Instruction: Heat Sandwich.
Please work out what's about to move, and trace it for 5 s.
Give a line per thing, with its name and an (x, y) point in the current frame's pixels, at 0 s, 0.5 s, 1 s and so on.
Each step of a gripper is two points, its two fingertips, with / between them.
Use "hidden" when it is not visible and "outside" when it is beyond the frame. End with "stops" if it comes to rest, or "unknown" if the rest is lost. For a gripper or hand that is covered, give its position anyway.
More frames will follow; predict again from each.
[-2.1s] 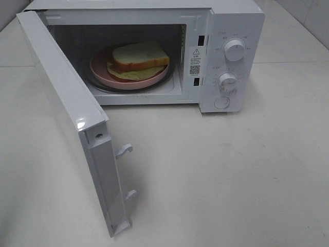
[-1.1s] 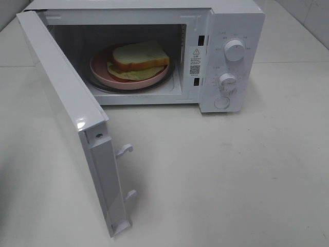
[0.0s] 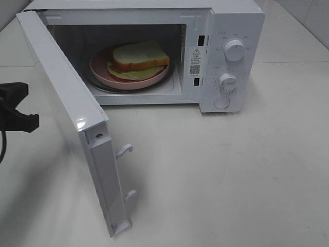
white microwave door: (72, 111) (98, 90) (123, 70) (123, 68) (123, 66) (122, 64) stops
left gripper: (27, 90)/(24, 87) (69, 80)/(67, 77) (112, 70)/(109, 68) (142, 66)/(139, 63) (172, 61)/(168, 59) (196, 57)/(193, 55) (199, 57)/(196, 55) (200, 56)/(197, 55) (195, 86)/(192, 84) (188, 121)/(185, 119) (146, 148)/(148, 146)

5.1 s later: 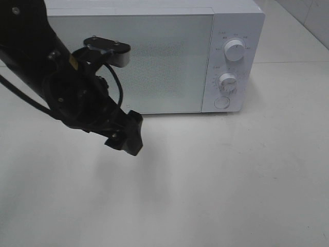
left gripper: (137, 152)/(139, 149) (65, 117)/(69, 114) outside outside outside outside outside outside outside outside outside

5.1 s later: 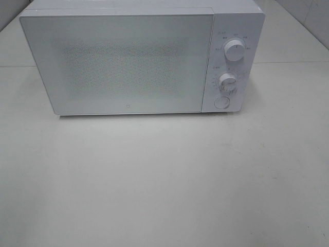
right gripper: outside outside outside (286, 58)/(291, 54) (264, 70)/(276, 68) (243, 81)/(261, 81) (228, 87)/(250, 89) (221, 85)/(245, 86) (214, 83)/(240, 84) (216, 82)/(238, 83) (219, 82)/(236, 83)

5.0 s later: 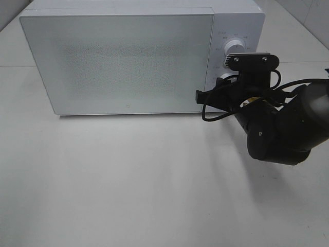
right gripper: (219, 82)/(236, 83) (220, 80)/(236, 85) (221, 78)/(234, 87) (225, 75)/(231, 90) (228, 74)/(228, 91) (229, 74)/(227, 91) (229, 74)/(227, 91) (232, 66)/(226, 100) (230, 66)/(227, 103) (232, 77)/(239, 113) (236, 86)/(260, 116)

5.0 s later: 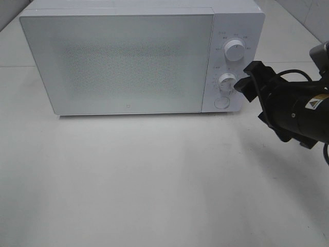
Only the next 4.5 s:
right gripper: (236, 86)/(260, 116) (244, 99)/(261, 104) (263, 122)/(263, 117) (307, 141)/(304, 131) outside outside outside outside outside outside

